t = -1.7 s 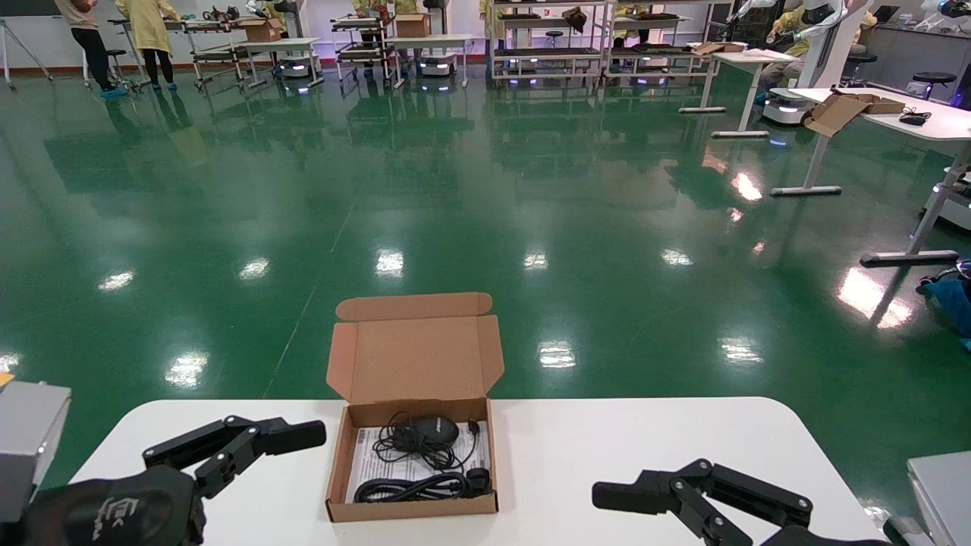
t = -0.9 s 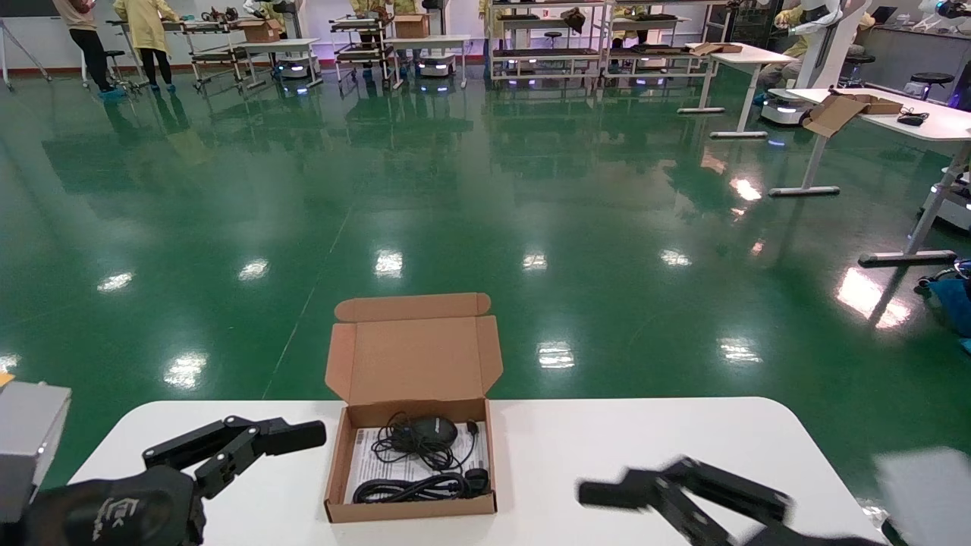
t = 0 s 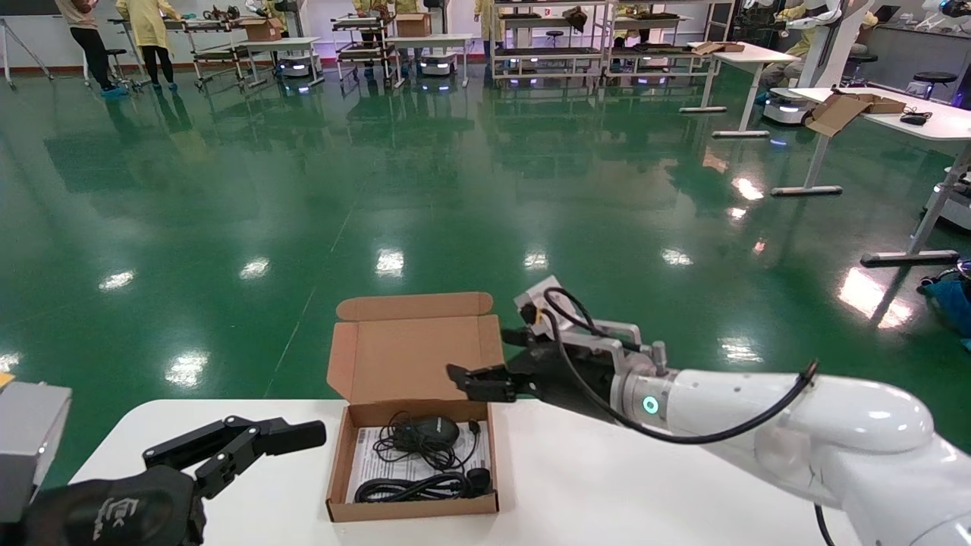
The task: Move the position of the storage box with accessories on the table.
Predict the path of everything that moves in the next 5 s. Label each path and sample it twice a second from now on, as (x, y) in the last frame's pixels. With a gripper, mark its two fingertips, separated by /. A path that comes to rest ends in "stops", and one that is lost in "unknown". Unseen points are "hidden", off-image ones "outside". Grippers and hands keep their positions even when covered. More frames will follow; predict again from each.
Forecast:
open cardboard box with accessories: (413, 409) (413, 409) (413, 409) (413, 409) (413, 409) (413, 409) (408, 413) (383, 433) (367, 447) (384, 426) (440, 335)
robot's right gripper: (452, 381)/(494, 349) (463, 428)/(507, 405) (463, 477)/(508, 456) (458, 480)/(504, 461) (473, 475)/(518, 457) (475, 482)/(519, 464) (476, 487)/(508, 473) (483, 484)/(496, 479) (485, 490)/(488, 489) (504, 451)/(507, 450) (550, 346)/(552, 346)

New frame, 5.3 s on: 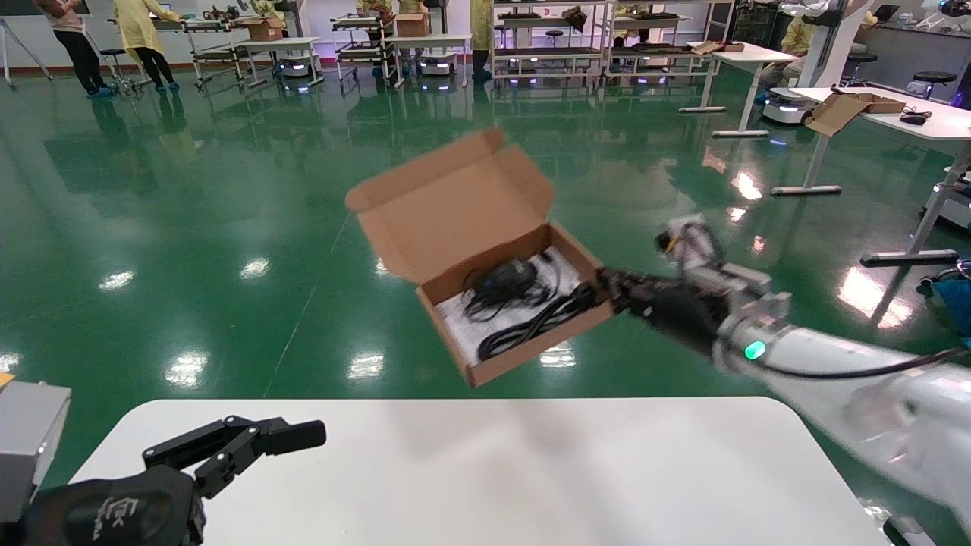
open cardboard box with accessories: (479, 256) (586, 202) (687, 237) (723, 290) (715, 350) (736, 378) (727, 396) (725, 406) (733, 405) (742, 408) (749, 413)
robot's right gripper: (597, 285)/(600, 284) (705, 234)/(708, 233) (815, 266)/(819, 265) (842, 332)/(845, 332) (837, 392)/(841, 392) (869, 433)/(872, 434) (854, 463)/(857, 463) (840, 465)/(843, 465) (850, 463)/(853, 463) (865, 471)/(868, 471) (872, 477)/(876, 477)

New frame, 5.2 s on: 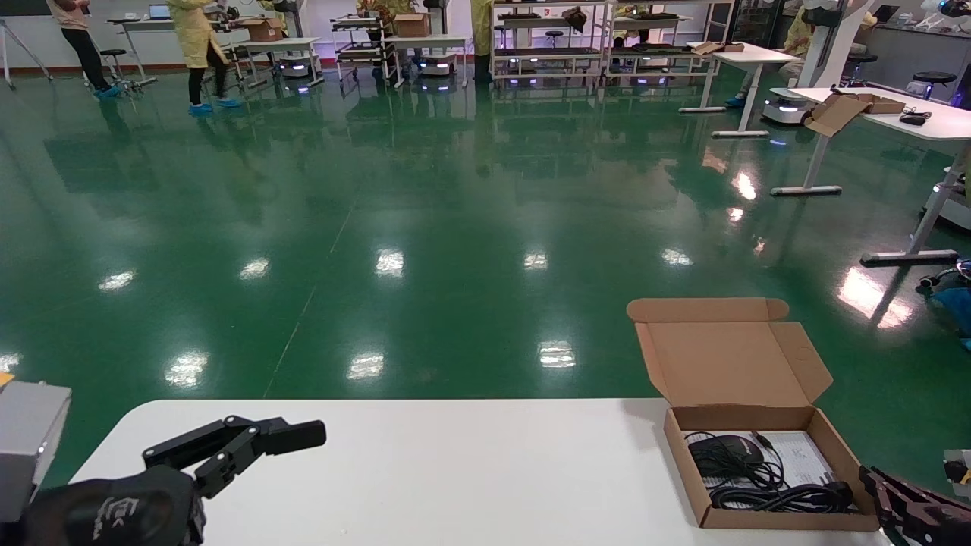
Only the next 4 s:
robot's right gripper: (871, 479)/(877, 479) (889, 488)/(911, 489) (882, 464)/(934, 467) (868, 400)/(934, 403) (838, 362)/(901, 363) (752, 334)/(800, 327) (680, 338)/(717, 312) (628, 434)/(651, 364) outside/(612, 530)

